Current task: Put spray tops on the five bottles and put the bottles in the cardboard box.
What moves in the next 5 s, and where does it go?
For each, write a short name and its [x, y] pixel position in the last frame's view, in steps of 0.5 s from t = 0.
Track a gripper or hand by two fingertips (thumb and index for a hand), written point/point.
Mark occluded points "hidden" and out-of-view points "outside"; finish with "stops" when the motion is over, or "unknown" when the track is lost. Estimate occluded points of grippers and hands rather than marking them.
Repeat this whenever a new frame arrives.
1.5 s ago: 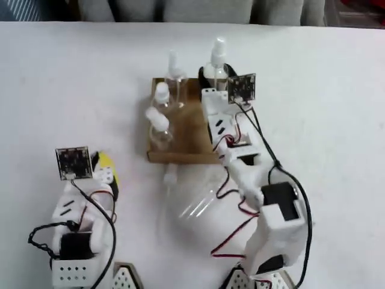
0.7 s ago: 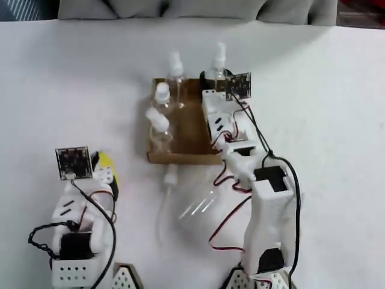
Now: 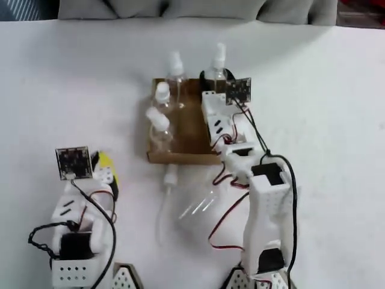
clear plastic bottle: [215, 88] [215, 90] [214, 93] [213, 95] [214, 96] [215, 97] [215, 98] [216, 98] [217, 98] stops
white spray top with tube: [220, 63] [217, 67] [215, 70] [213, 73] [214, 75] [216, 77] [217, 77] [219, 77] [221, 78] [224, 77] [228, 77]
right gripper: [203, 71]/[226, 69] [202, 74]/[225, 71] [200, 78]/[224, 73] [199, 81]/[223, 75] [200, 82]/[224, 77] [201, 83]/[225, 79] [202, 84]/[227, 79] [204, 84]/[229, 78] [205, 85]/[231, 79] [206, 88]/[240, 82] [208, 91]/[248, 85]

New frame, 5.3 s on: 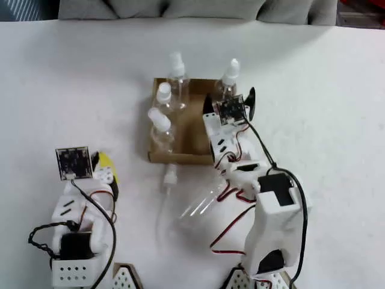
clear plastic bottle: [221, 99] [206, 102] [200, 102] [199, 101] [200, 101] [200, 101] [200, 101] [200, 102] [200, 104] [200, 106] [200, 109]
right gripper: [209, 93]/[253, 87] [211, 86]/[256, 81] [214, 81]/[260, 75] [216, 81]/[265, 78] [223, 79]/[263, 84] [233, 75]/[257, 88] [231, 72]/[248, 86] [233, 73]/[244, 83] [252, 70]/[261, 78] [281, 65]/[290, 72] [311, 59]/[319, 66]
human hand: outside outside outside outside outside outside [336, 288]/[320, 282] [310, 287]/[291, 283] outside outside outside

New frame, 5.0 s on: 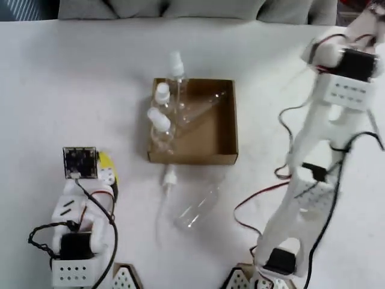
left gripper: [97, 151]/[101, 151] [110, 161]/[114, 162] [132, 163]/[137, 165] [162, 158]/[167, 163] [202, 125]/[227, 151] [198, 116]/[222, 137] [194, 106]/[217, 123] [192, 104]/[213, 118] [192, 104]/[211, 117] [194, 105]/[211, 118] [195, 106]/[211, 119]
right gripper: [311, 59]/[319, 66] [318, 108]/[324, 114] [311, 145]/[317, 150] [293, 172]/[299, 175] stops

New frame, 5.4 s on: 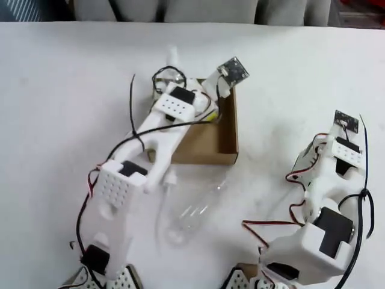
clear plastic bottle: hidden hidden hidden hidden [245, 164] [250, 182] [252, 190] [254, 191] stops
clear bottle with spray top: [175, 79] hidden hidden [185, 85] stops
left gripper: [197, 107]/[212, 119] [208, 105]/[223, 119] [220, 108]/[234, 122] [232, 111]/[245, 125] [254, 156]/[269, 170] [256, 171]/[270, 184] [250, 174]/[268, 190] [238, 171]/[263, 189] [227, 167]/[259, 189] [163, 165]/[196, 186] [113, 170]/[148, 180]
right gripper: [293, 172]/[299, 175] [293, 172]/[299, 175] [294, 172]/[300, 175] [295, 172]/[301, 175] [338, 166]/[343, 170] [340, 166]/[346, 171] [341, 167]/[346, 172] [340, 168]/[345, 173] [339, 169]/[345, 173] [337, 166]/[342, 170] [329, 166]/[335, 170]

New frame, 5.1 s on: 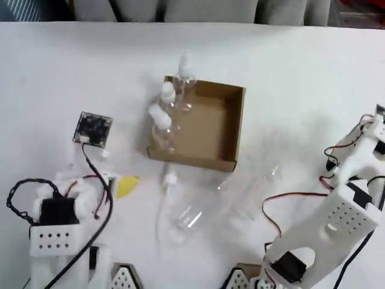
left gripper: [103, 170]/[139, 179] [89, 173]/[127, 176] [89, 173]/[126, 175] [89, 173]/[126, 173] [89, 173]/[126, 174] [109, 169]/[155, 174] [118, 171]/[162, 178] [119, 173]/[162, 181] [119, 174]/[162, 183] stops
right gripper: [328, 166]/[333, 170] [288, 138]/[295, 142] [201, 156]/[208, 154] [148, 199]/[154, 193] [144, 195]/[162, 178] [221, 160]/[247, 154] [253, 160]/[280, 160] [251, 166]/[279, 166] [250, 172]/[278, 172] [271, 172]/[297, 176] [293, 172]/[316, 179]

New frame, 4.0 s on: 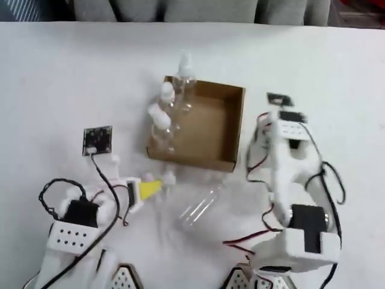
left gripper: [119, 174]/[162, 183] [120, 174]/[163, 183] [120, 174]/[163, 184] [120, 175]/[163, 184] [121, 175]/[163, 184] [123, 176]/[163, 186] [125, 177]/[164, 186] [128, 178]/[166, 187] [131, 179]/[166, 188] [139, 182]/[163, 190] [138, 180]/[158, 187]
right gripper: [250, 172]/[278, 172] [271, 172]/[297, 176] [293, 172]/[316, 179] [309, 172]/[330, 182] [307, 171]/[328, 181] [305, 170]/[325, 181] [305, 170]/[324, 181] stops

